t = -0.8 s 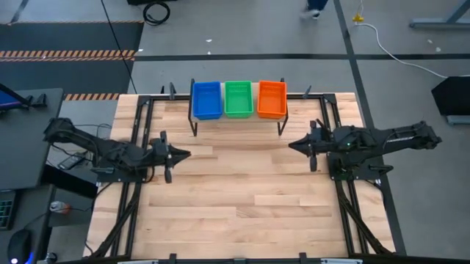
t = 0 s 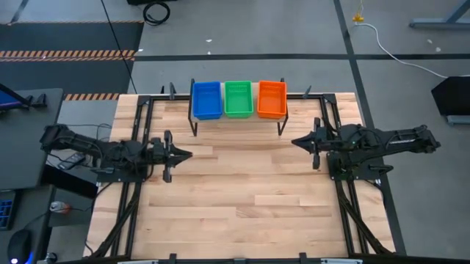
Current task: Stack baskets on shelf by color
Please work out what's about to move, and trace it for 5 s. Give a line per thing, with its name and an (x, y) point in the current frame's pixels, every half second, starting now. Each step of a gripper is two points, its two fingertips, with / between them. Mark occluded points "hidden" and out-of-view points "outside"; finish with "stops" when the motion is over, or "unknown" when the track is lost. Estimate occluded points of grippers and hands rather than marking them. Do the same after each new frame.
robot's left gripper: (192, 154)/(192, 156) (193, 139)/(193, 141) (193, 143)/(193, 144) (193, 143)/(193, 144) (193, 144)/(193, 144) (193, 144)/(193, 145) (188, 146)/(188, 147) (184, 150)/(184, 150) (181, 149)/(181, 150) (184, 153)/(184, 153) (184, 153)/(184, 153)
robot's right gripper: (291, 142)/(291, 142) (277, 129)/(277, 129) (267, 129)/(267, 129) (272, 120)/(272, 120) (276, 115)/(276, 115) (275, 117)/(275, 117) (283, 136)/(283, 135) (290, 146)/(290, 146) (293, 148)/(293, 148) (293, 154)/(293, 153) (291, 150)/(291, 150)

